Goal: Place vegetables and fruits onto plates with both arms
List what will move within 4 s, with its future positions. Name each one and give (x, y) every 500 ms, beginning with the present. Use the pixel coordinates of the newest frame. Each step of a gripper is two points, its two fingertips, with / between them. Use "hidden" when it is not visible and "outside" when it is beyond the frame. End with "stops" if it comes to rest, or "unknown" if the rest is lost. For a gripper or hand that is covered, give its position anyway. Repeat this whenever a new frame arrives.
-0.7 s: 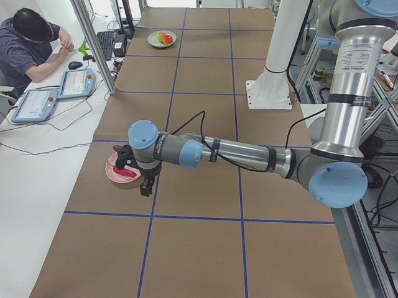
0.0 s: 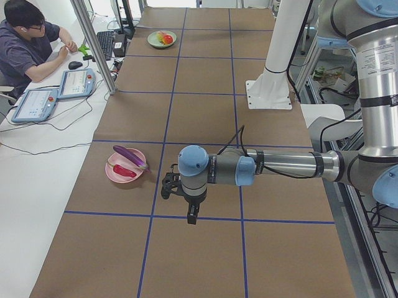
robot's left gripper: (193, 219)/(197, 197) (194, 218)/(198, 196) (193, 217)/(197, 194) (189, 214)/(194, 192) (190, 215)/(194, 193) (190, 215)/(195, 192) (189, 213)/(194, 191) stops

